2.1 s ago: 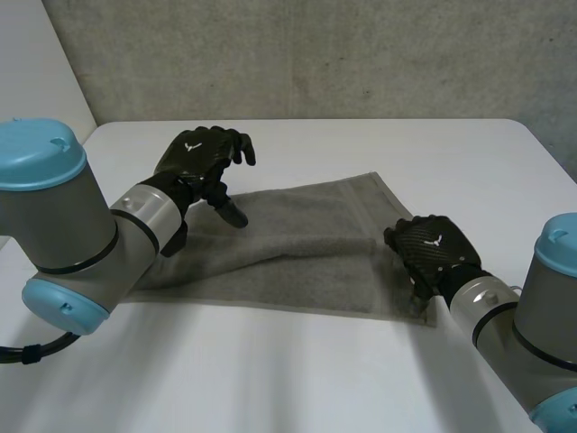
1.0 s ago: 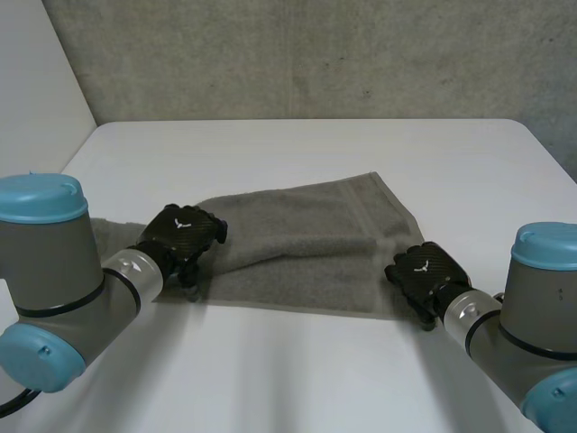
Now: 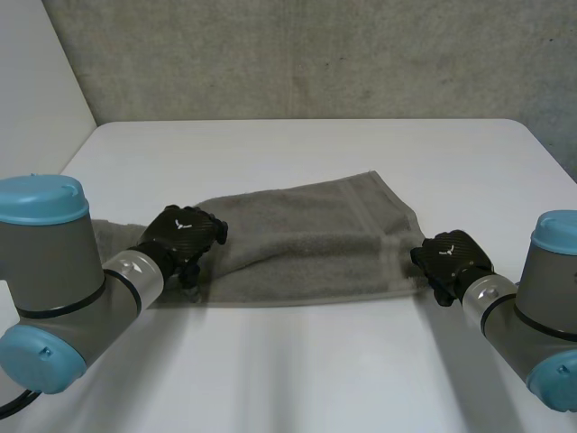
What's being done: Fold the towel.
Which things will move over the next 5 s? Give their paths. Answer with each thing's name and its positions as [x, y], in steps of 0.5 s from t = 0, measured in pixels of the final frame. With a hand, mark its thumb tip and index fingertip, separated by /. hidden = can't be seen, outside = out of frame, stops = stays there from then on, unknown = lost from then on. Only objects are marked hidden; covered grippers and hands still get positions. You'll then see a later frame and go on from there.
gray towel: [273, 246] [277, 244] [287, 248] [290, 247] [290, 235] [290, 222] [289, 220] [285, 219] [283, 220] stops
left robot hand: [193, 299]/[222, 242] [197, 304]/[224, 254] [197, 307]/[219, 266] [185, 294]/[204, 253] [173, 280]/[192, 234] [161, 266]/[180, 215] [167, 265]/[189, 221] [153, 249]/[170, 210] [146, 235]/[160, 203] [142, 224]/[155, 198] [138, 213]/[149, 192]
right robot hand: [444, 302]/[417, 262] [461, 275]/[442, 242] [490, 248]/[478, 222] [497, 243]/[487, 218] [490, 247]/[479, 221] [482, 251]/[472, 224] [479, 253]/[467, 224] stops

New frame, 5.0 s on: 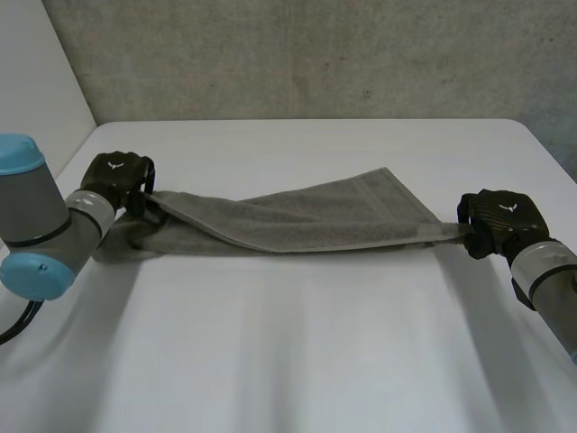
gray towel: [279, 221] [279, 221] [278, 207] [279, 153] [283, 195] [266, 55] [271, 189] [281, 204] [284, 222] [278, 220] [280, 217]
left robot hand: [138, 213]/[149, 192] [140, 216]/[154, 192] [122, 176]/[138, 153] [62, 40]/[81, 18] [117, 94]/[132, 69] outside [131, 191]/[146, 170] [95, 208]/[117, 180] [89, 207]/[112, 177] [129, 189]/[143, 168] [143, 184]/[151, 161]
right robot hand: [477, 254]/[463, 226] [475, 255]/[461, 225] [488, 204]/[472, 177] [539, 25]/[521, 11] [436, 85]/[423, 59] outside [410, 219]/[388, 194] [471, 208]/[446, 180] [499, 209]/[470, 182] [451, 205]/[434, 183] [443, 189]/[430, 157]

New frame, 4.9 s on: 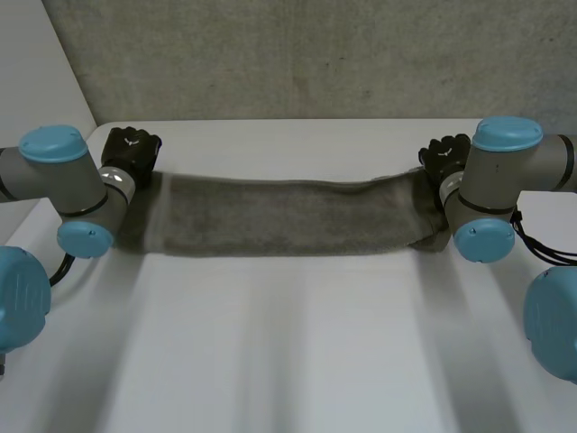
gray towel: [279, 216] [281, 217] [281, 217] [282, 218] [286, 218] [296, 219] [313, 222] [331, 224] [321, 228] [314, 229] [314, 229]
left robot hand: [142, 185]/[151, 167] [146, 180]/[148, 139] [153, 225]/[164, 173] [150, 242]/[162, 187] [146, 247]/[162, 194] [145, 243]/[162, 187] [148, 222]/[162, 162] [151, 202]/[163, 136] [159, 202]/[170, 135] [217, 234]/[236, 174] [249, 256]/[276, 216]
right robot hand: [438, 190]/[426, 166] [462, 184]/[450, 121] [442, 255]/[430, 193] [428, 257]/[424, 201] [452, 251]/[447, 204] [456, 231]/[448, 190] [431, 189]/[418, 152] [407, 148]/[387, 114] [302, 201]/[278, 165] [386, 263]/[360, 208] [414, 281]/[390, 222]

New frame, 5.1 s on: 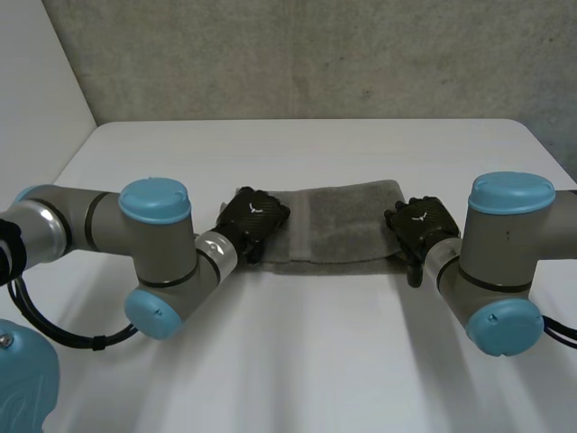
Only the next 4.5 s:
gray towel: [314, 229] [314, 229] [314, 229] [314, 229] [312, 229] [308, 229] [307, 230] [325, 240] [309, 244] [309, 244]
left robot hand: [253, 260]/[282, 224] [255, 261]/[283, 227] [257, 258]/[286, 222] [258, 262]/[287, 228] [243, 258]/[269, 226] [220, 255]/[245, 222] [216, 262]/[244, 225] [215, 234]/[231, 186] [228, 211]/[240, 148] [250, 216]/[262, 151]
right robot hand: [414, 283]/[390, 225] [414, 287]/[389, 228] [413, 288]/[388, 228] [413, 288]/[387, 229] [410, 285]/[385, 225] [404, 277]/[381, 223] [399, 270]/[381, 233] [370, 272]/[346, 234] [308, 270]/[281, 213] [352, 239]/[330, 162]

